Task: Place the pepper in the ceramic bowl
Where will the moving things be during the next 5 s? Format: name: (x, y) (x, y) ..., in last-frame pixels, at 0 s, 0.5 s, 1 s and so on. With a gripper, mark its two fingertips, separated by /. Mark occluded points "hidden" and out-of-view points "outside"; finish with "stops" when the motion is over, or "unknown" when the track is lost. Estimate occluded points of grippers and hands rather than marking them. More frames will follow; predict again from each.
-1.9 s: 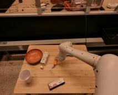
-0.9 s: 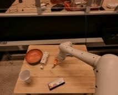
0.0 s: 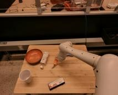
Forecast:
orange pepper with green stem: (56, 62) (56, 62) (56, 62) (56, 62) (56, 62) (56, 62) (56, 62) (56, 62) (55, 62) (53, 61) (51, 60)
robot's right gripper: (58, 65)/(56, 63) (60, 68)/(55, 60) (61, 69)/(55, 60) (61, 68)/(55, 58) (61, 65)/(54, 56) (60, 65)/(50, 59) (59, 66)/(49, 60) (59, 66)/(49, 61) (60, 66)/(50, 61) stops

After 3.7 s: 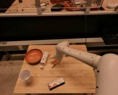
orange pepper with green stem: (56, 62) (54, 61) (52, 60) (51, 59) (49, 59) (47, 58) (46, 57) (44, 56) (42, 55) (41, 54) (39, 53)
robot's right gripper: (60, 66)/(50, 60) (60, 66)/(50, 61) (60, 66)/(50, 61) (60, 66)/(50, 61) (59, 66)/(52, 63) (56, 65)/(54, 64) (55, 63)/(54, 62) (52, 60)/(51, 60) (47, 58)/(46, 58) (42, 57)/(41, 57) (40, 57)/(39, 56)

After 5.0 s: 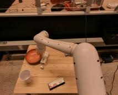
orange pepper with green stem: (39, 53) (39, 53) (38, 53) (38, 53) (38, 53) (37, 54) (37, 54) (37, 54) (36, 54) (36, 54) (36, 55)
robot's right gripper: (40, 57)/(39, 56) (39, 56)/(38, 56) (39, 55)/(37, 55) (38, 55)/(37, 55) (38, 55)/(37, 55) (38, 55)/(36, 55) (38, 55)/(36, 55) (38, 55)/(35, 54) (39, 55)/(33, 54) (40, 56)/(31, 54) (42, 55)/(30, 54)

